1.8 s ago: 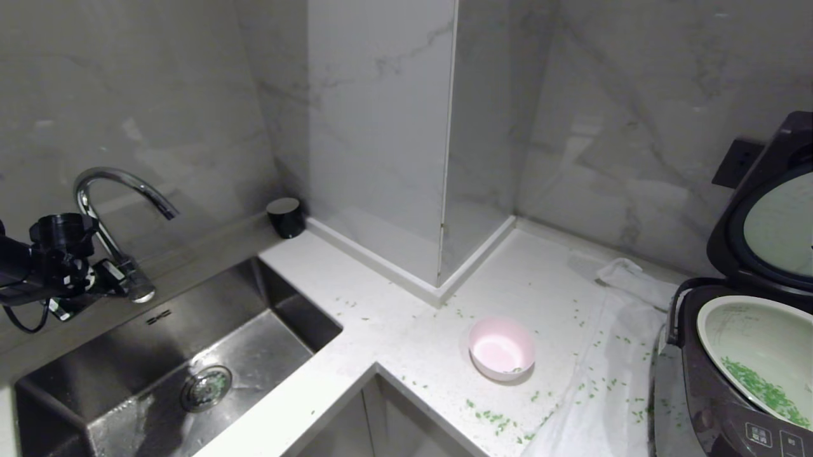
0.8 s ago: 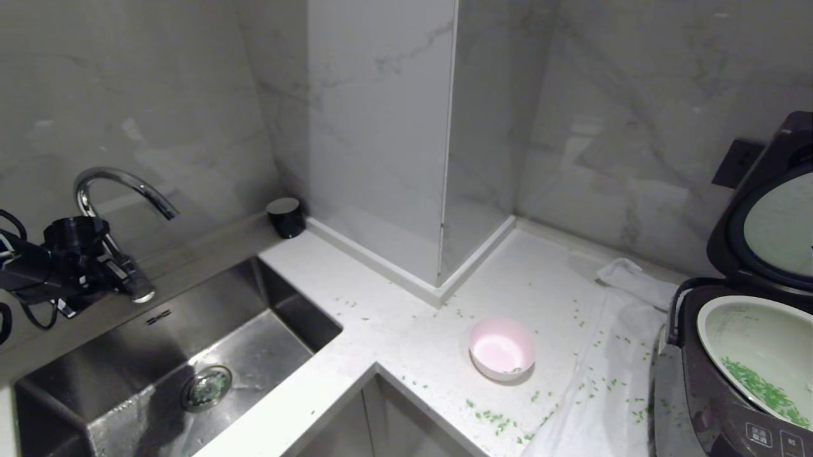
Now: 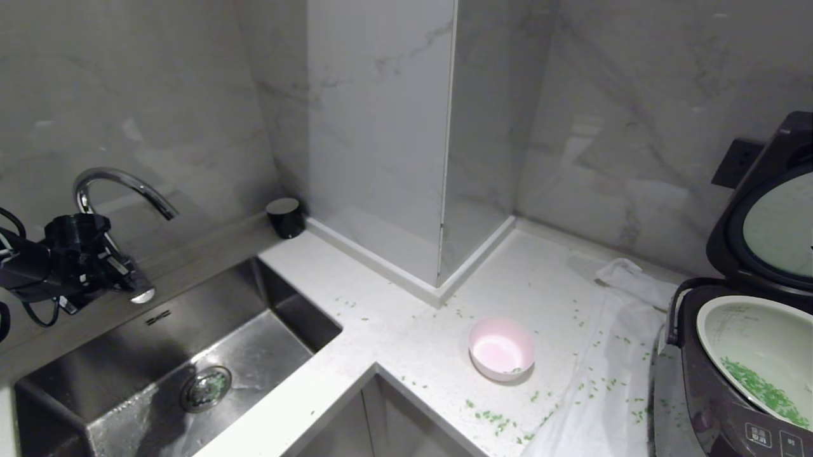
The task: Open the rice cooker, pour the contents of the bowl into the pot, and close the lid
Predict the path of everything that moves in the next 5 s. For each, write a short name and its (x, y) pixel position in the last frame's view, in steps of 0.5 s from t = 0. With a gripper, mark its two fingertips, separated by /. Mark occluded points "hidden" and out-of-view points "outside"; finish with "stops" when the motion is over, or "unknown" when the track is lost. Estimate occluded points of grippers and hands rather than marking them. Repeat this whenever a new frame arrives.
robot's left gripper: (90, 294)/(96, 290) (92, 295)/(98, 291) (92, 294)/(98, 290) (90, 294)/(96, 290) (77, 303)/(111, 281) (56, 312)/(106, 280) (61, 330)/(121, 292) (130, 335)/(194, 298) (234, 322)/(296, 301) (328, 286)/(384, 274) (409, 288)/(465, 286)

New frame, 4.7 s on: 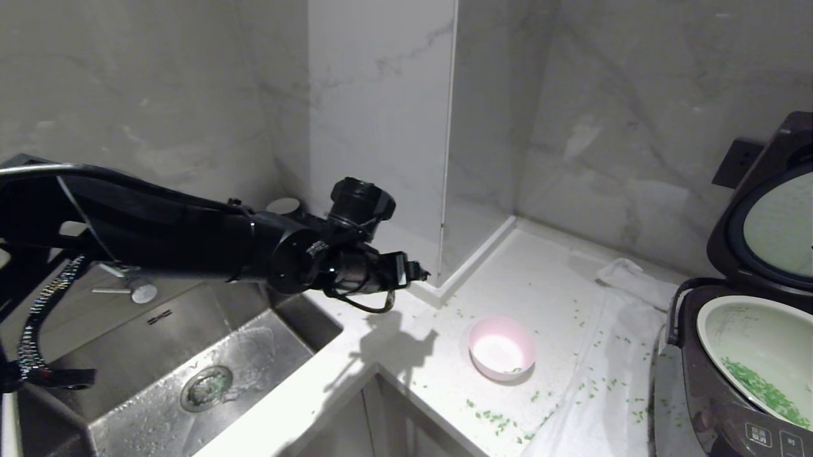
pink bowl: (502, 349) (502, 349) (502, 349) (502, 354) (502, 362) (496, 366) (484, 365) (466, 360) (436, 350) (402, 339) (379, 332)
robot's left gripper: (368, 281)/(424, 273) (433, 310)/(489, 314) (444, 344)/(500, 357) (438, 347)/(492, 363) (421, 347)/(474, 360) (432, 347)/(463, 354) (457, 359)/(458, 359) (444, 351)/(446, 352) (413, 338)/(415, 338) (364, 331)/(366, 331) (346, 328)/(363, 325)

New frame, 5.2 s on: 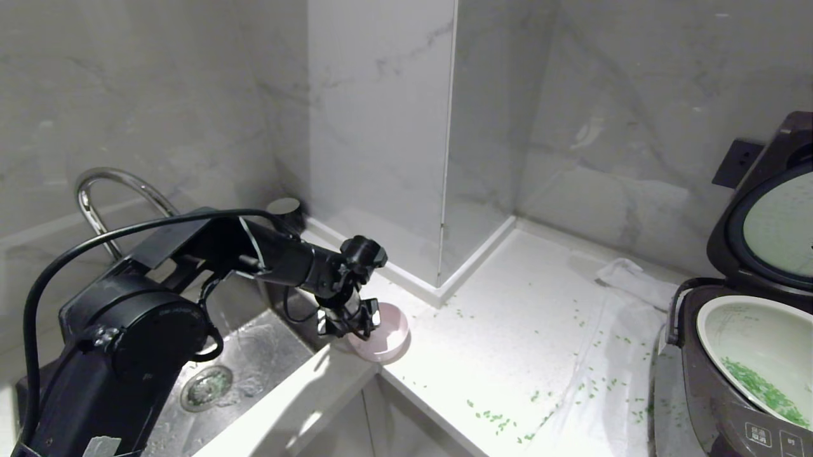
pink bowl: (379, 333) (379, 333) (383, 331) (381, 325) (349, 312) (289, 313) (248, 308) (210, 302) (201, 296) (199, 289) (199, 283)
robot's left gripper: (343, 330)/(371, 325) (343, 338)/(376, 332) (359, 334)/(361, 333) (354, 325)/(357, 324) (324, 316)/(326, 315) (263, 321)/(266, 320) (199, 321)/(202, 319) (178, 316)/(180, 314) (172, 304)/(174, 303) (172, 300)/(175, 299) (172, 297)/(175, 296)

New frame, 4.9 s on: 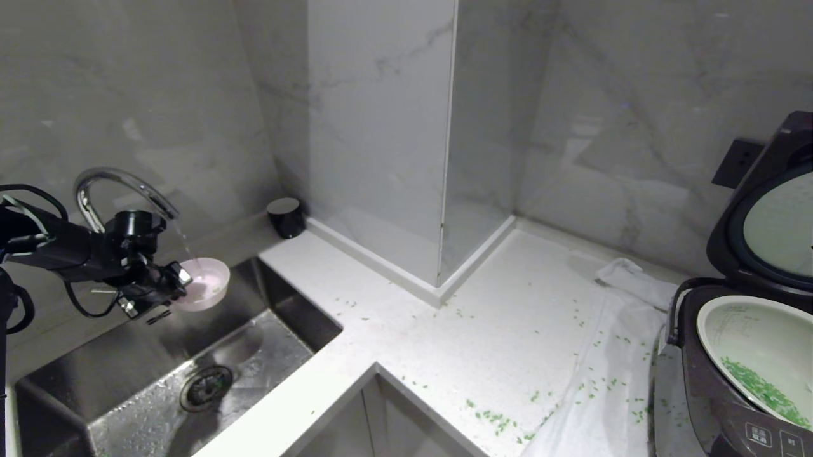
pink bowl: (198, 283) (203, 281) (206, 283) (206, 288) (211, 293) (222, 298) (216, 282) (202, 279) (205, 289) (232, 307) (293, 310)
robot's left gripper: (172, 298)/(175, 296) (179, 296)/(181, 295) (177, 295)/(179, 293) (178, 302)/(180, 300) (181, 308)/(183, 306) (196, 313)/(199, 312) (191, 294)/(193, 293) (176, 293)/(179, 291) (177, 298)/(179, 296) (207, 324)/(209, 322) (269, 320)/(271, 319)

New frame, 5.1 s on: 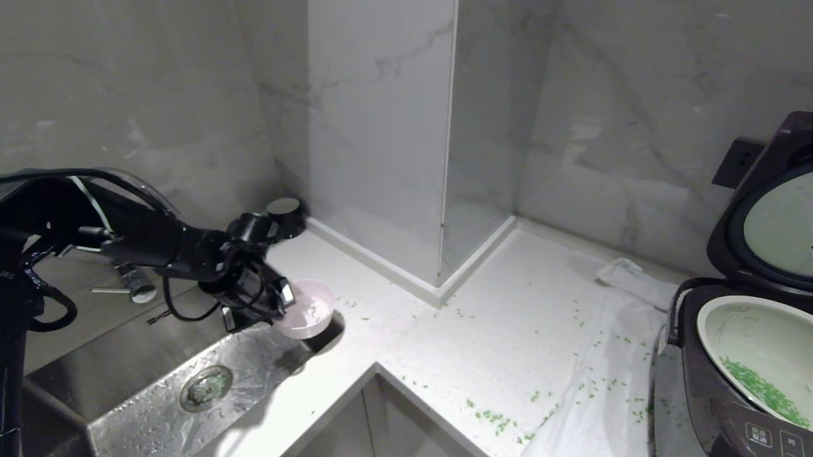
pink bowl: (302, 310) (377, 312) (418, 331) (431, 340) (428, 336) stops
robot's left gripper: (278, 318)/(281, 316) (354, 314)/(356, 313) (397, 330)/(399, 330) (392, 335)/(417, 329) (353, 314)/(395, 300) (277, 326)/(333, 302) (197, 341)/(222, 328) (127, 326)/(128, 325) (110, 316)/(112, 315) (103, 301)/(105, 300) (94, 296)/(96, 295)

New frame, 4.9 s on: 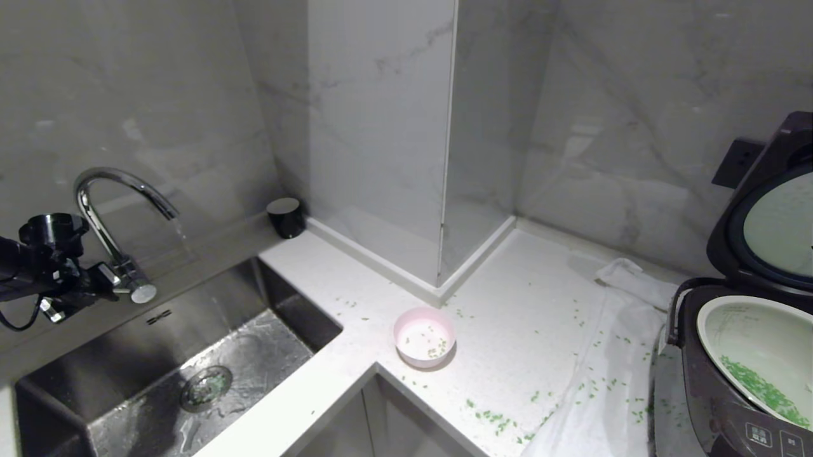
robot's left gripper: (94, 297)/(96, 296) (92, 290)/(94, 289) (95, 301)/(97, 300) (152, 320)/(154, 319) (235, 314)/(237, 313) (316, 289)/(318, 288) (356, 296)/(363, 293) (363, 310)/(399, 299) (355, 325)/(403, 311) (281, 314)/(313, 305) (105, 320)/(108, 320)

